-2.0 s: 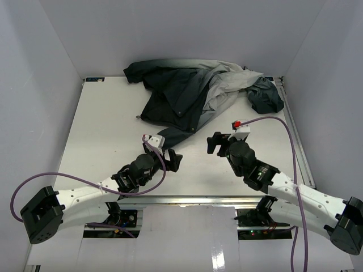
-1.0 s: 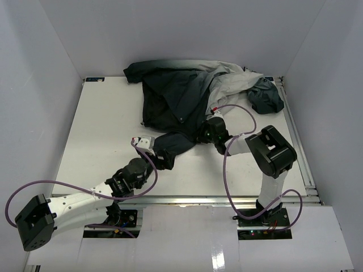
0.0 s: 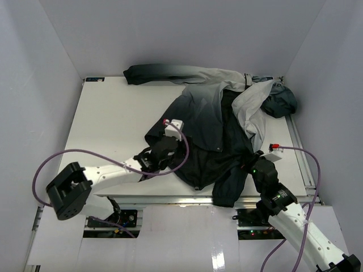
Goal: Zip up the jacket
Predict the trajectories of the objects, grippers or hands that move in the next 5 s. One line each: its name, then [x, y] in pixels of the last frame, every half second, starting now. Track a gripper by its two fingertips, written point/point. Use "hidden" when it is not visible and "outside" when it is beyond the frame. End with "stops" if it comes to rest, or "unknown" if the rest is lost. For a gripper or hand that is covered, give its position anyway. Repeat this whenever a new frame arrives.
grey and black gradient jacket: [213, 129] [213, 129] [211, 129] [188, 127] [180, 126] [179, 126] [179, 126] [177, 128] [172, 132] stops
robot's left gripper: [176, 140]/[193, 144] [183, 137]/[194, 139] [149, 139]/[149, 139] [140, 155]/[140, 155] [144, 146]/[155, 142] [156, 140]/[166, 139] [161, 151]/[170, 150] [168, 149]/[176, 149] [171, 148]/[178, 149] [175, 154]/[182, 155] [178, 156]/[182, 156]
robot's right gripper: [244, 155]/[244, 155] [243, 159]/[244, 159] [241, 158]/[241, 158] [222, 141]/[222, 141] [219, 140]/[226, 139] [222, 143]/[230, 143] [223, 144]/[228, 143] [212, 140]/[212, 140] [190, 151]/[190, 151] [184, 152]/[184, 152] [182, 154]/[182, 154]

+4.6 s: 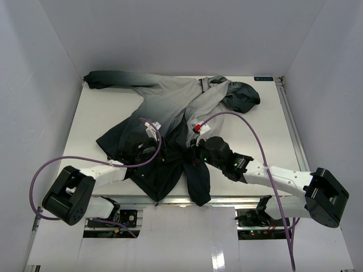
robot's left gripper: [176, 154]/[183, 155] [179, 156]/[182, 156] [181, 156]/[181, 156] [177, 149]/[177, 149] [171, 146]/[171, 146] [176, 150]/[176, 150] [177, 153]/[177, 153] stops
robot's right gripper: [184, 152]/[184, 152] [182, 155]/[182, 155] [179, 158]/[183, 155] [191, 163]/[205, 159] [207, 169]/[207, 169] [260, 133]/[264, 136] [219, 136]/[231, 135] [180, 152]/[183, 150] [170, 153]/[174, 150] [178, 156]/[184, 152] [182, 162]/[190, 156]

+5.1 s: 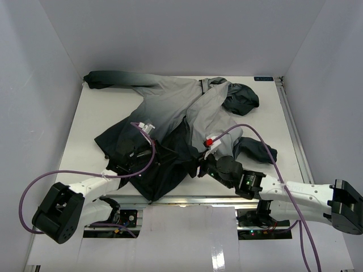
robot's left gripper: [179, 154]/[179, 154] [179, 154]/[179, 154] [181, 157]/[182, 158] [181, 158]/[183, 158] [183, 147]/[189, 149] [183, 158]/[192, 162] [183, 157]/[193, 162] [186, 161]/[196, 165] [186, 167]/[189, 169] [195, 169]/[195, 169] [197, 171]/[197, 171]
robot's right gripper: [182, 162]/[190, 156] [180, 162]/[189, 156] [177, 165]/[182, 161] [178, 165]/[179, 164] [202, 163]/[208, 162] [214, 166]/[220, 165] [215, 168]/[221, 167] [216, 168]/[223, 168] [217, 169]/[224, 168] [205, 174]/[211, 170] [191, 180]/[197, 173]

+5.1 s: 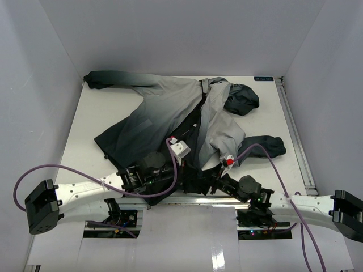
robot's left gripper: [197, 170]/[197, 170] [199, 168]/[199, 168] [199, 167]/[199, 167] [199, 167]/[199, 167] [196, 164]/[199, 169] [179, 159]/[183, 162] [185, 175]/[185, 175] [184, 174]/[184, 174] [184, 174]/[184, 174] [184, 175]/[184, 175] [158, 136]/[170, 137]
robot's right gripper: [190, 180]/[196, 173] [188, 181]/[191, 174] [188, 182]/[190, 177] [187, 182]/[188, 181] [188, 182]/[188, 182] [191, 180]/[191, 180] [191, 181]/[191, 180] [190, 182]/[190, 182] [190, 185]/[190, 185] [192, 185]/[192, 185] [202, 178]/[202, 178]

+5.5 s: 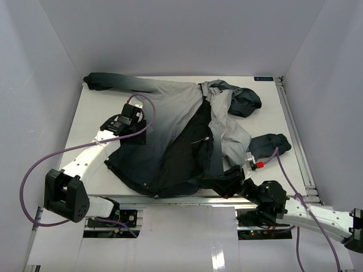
grey and black gradient jacket: [187, 134] [187, 135] [188, 133] [190, 129] [191, 130] [191, 130] [191, 130] [191, 130] [191, 130] [191, 129] [194, 127]
robot's left gripper: [132, 141]/[143, 142] [137, 159]/[147, 160] [145, 155]/[145, 155] [154, 148]/[159, 146] [146, 150]/[156, 150] [148, 160]/[158, 162] [154, 164]/[154, 164] [161, 152]/[161, 152] [143, 155]/[150, 156] [164, 148]/[168, 148] [182, 133]/[185, 132]
robot's right gripper: [201, 178]/[201, 178] [198, 171]/[198, 171] [205, 169]/[205, 169] [210, 158]/[210, 158] [209, 164]/[209, 164] [209, 164]/[209, 164] [209, 163]/[209, 163] [209, 164]/[209, 164] [209, 165]/[209, 165] [212, 166]/[212, 166] [216, 163]/[216, 163]

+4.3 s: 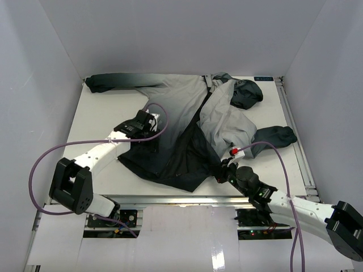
grey and black gradient jacket: [191, 130] [192, 128] [196, 124] stops
robot's left gripper: [148, 150]/[158, 152] [171, 146]/[175, 146] [176, 123]/[181, 122] [185, 152]/[190, 153] [183, 179]/[187, 181] [179, 173]/[187, 176] [164, 150]/[175, 153] [161, 156]/[171, 159] [164, 159]/[172, 162] [166, 162]/[172, 165] [169, 161]/[169, 161]

